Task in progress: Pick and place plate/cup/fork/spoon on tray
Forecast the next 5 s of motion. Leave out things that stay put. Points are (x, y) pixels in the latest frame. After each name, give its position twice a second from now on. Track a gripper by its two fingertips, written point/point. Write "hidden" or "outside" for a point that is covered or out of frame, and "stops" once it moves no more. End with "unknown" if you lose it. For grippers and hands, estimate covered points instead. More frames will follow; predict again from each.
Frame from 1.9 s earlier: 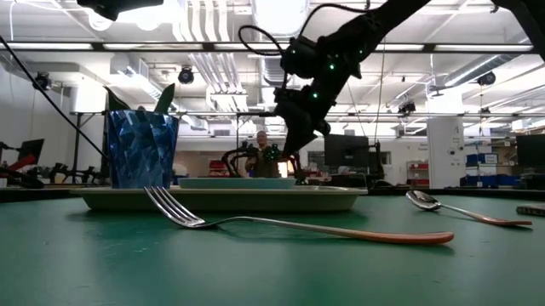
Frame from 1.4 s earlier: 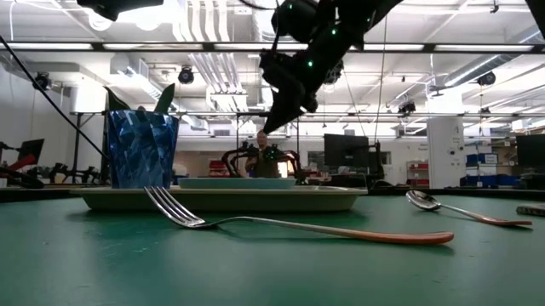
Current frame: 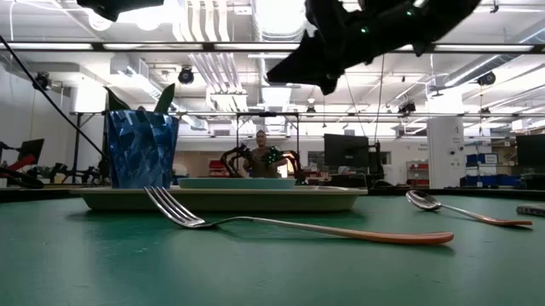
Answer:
robot's right gripper: (259, 70)/(259, 70) (268, 68)/(268, 68) (265, 80)/(265, 80) (264, 86)/(264, 86) (264, 86)/(264, 86) (261, 78)/(264, 84) (272, 81)/(276, 95) (359, 127)/(368, 136) (422, 164)/(437, 170) (424, 206)/(437, 208) (409, 211)/(420, 212)

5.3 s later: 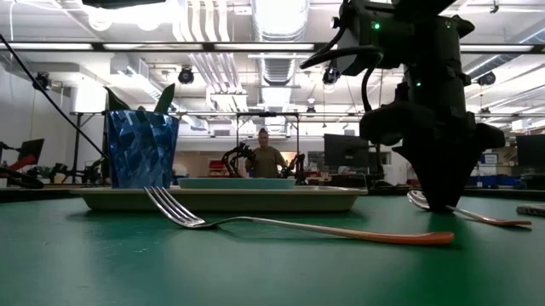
metal spoon with orange handle: (465, 212) (451, 182) (421, 132) (354, 102) (333, 116) (311, 122) (296, 130) (282, 139) (266, 153) (255, 165) (252, 174)
robot's left gripper: outside outside outside outside outside outside outside (147, 8)/(150, 9) stops
robot's right gripper: (413, 225)/(420, 225) (413, 211)/(413, 211) (390, 146)/(390, 146) (321, 104)/(321, 104) (301, 121)/(301, 121) (288, 127)/(288, 127) (280, 138)/(280, 138) (262, 140)/(262, 140) (246, 163)/(246, 163) (229, 159)/(229, 159) (227, 161)/(227, 161)

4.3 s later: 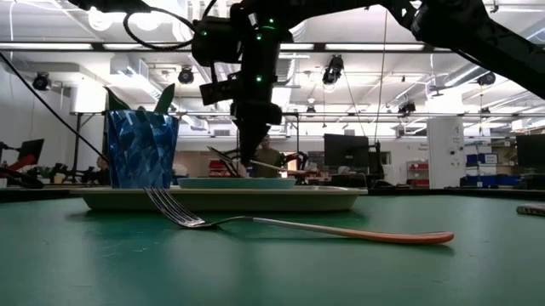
metal spoon with orange handle: (256, 162) (253, 171) (250, 180) (252, 184) (252, 184) (252, 184) hidden hidden hidden hidden hidden
robot's left gripper: (146, 5)/(148, 5) (146, 5)/(149, 6) (148, 6)/(150, 7) (148, 6)/(150, 7) (148, 6)/(150, 7) (148, 6)/(150, 7) (148, 6)/(150, 7) (148, 6)/(150, 7) (148, 6)/(150, 7) (162, 5)/(164, 2) (189, 16)/(191, 10)
robot's right gripper: (235, 161)/(235, 161) (228, 159)/(228, 159) (228, 177)/(228, 177) (231, 181)/(231, 181) (230, 182)/(230, 182) (230, 182)/(230, 182) (233, 195)/(233, 195) (228, 195)/(228, 194) (231, 173)/(232, 172) (244, 116)/(244, 116) (245, 59)/(245, 60)

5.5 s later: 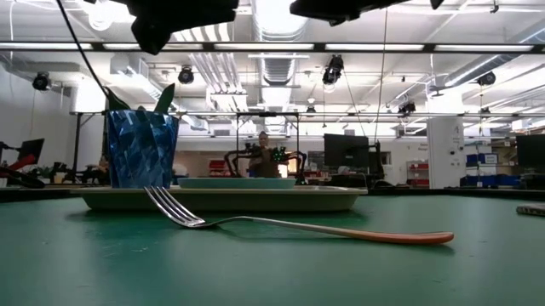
robot's left gripper: (229, 12)/(231, 3) (250, 18)/(252, 8) (253, 88)/(252, 83) (235, 145)/(230, 141) (278, 95)/(273, 86) (311, 131)/(310, 125) (295, 148)/(294, 144) (270, 176)/(267, 173) (266, 192)/(254, 193) (267, 205)/(252, 210) (261, 212)/(252, 215)
robot's right gripper: (284, 5)/(283, 6) (302, 0)/(301, 2) (328, 1)/(326, 3) (330, 6)/(328, 8) (330, 3)/(328, 6) outside/(331, 2) outside/(331, 2) outside/(330, 2) (333, 1)/(330, 4) (330, 5)/(328, 8) (327, 5)/(325, 8)

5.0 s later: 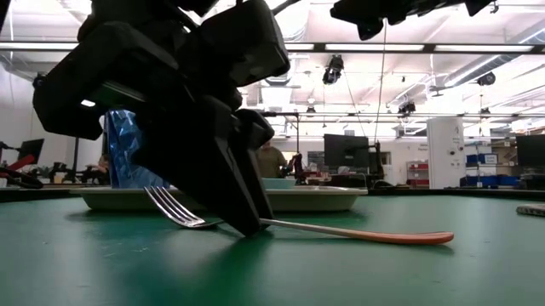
metal fork with orange handle: (294, 224) (279, 152) (264, 80) (249, 9) (228, 39) (239, 84) (239, 106) (240, 119) (237, 144) (243, 158) (254, 173)
robot's left gripper: (261, 212)/(252, 215) (260, 213)/(260, 213) (279, 118)/(279, 118) (264, 2)/(264, 1) (257, 14)/(257, 14) (236, 83)/(236, 83) (238, 107)/(238, 106) (238, 111)/(238, 111) (235, 140)/(235, 140) (237, 154)/(237, 155) (245, 164)/(245, 164)
robot's right gripper: (327, 5)/(325, 8) (327, 5)/(325, 9) (328, 8)/(325, 11) (339, 8)/(336, 11) (345, 11)/(341, 14) (346, 13)/(343, 16) (345, 15)/(341, 18) (343, 15)/(340, 18) (340, 21)/(337, 23) stops

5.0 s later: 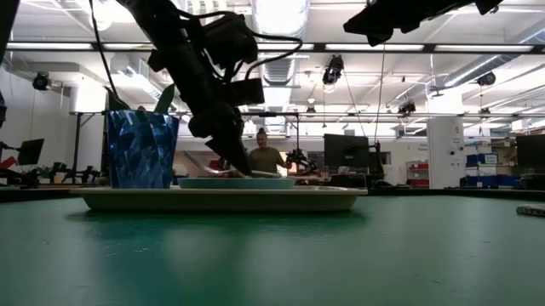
metal fork with orange handle: (254, 173) (254, 180) (254, 187) hidden hidden hidden hidden hidden hidden hidden hidden
robot's left gripper: (245, 164)/(245, 164) (244, 170)/(244, 170) (246, 180)/(246, 180) (234, 193)/(234, 193) (237, 191)/(237, 192) (235, 180)/(235, 181) (223, 75)/(221, 72) (161, 61)/(157, 56) (122, 41)/(121, 41) (106, 53)/(106, 53) (111, 78)/(111, 78)
robot's right gripper: (340, 21)/(336, 23) (340, 21)/(337, 24) (340, 22)/(337, 25) (340, 22)/(337, 25) (340, 22)/(337, 25) (340, 22)/(337, 25) (337, 19)/(334, 22) (333, 21)/(331, 24) (333, 21)/(331, 24) (333, 20)/(330, 22) (326, 29)/(325, 32)

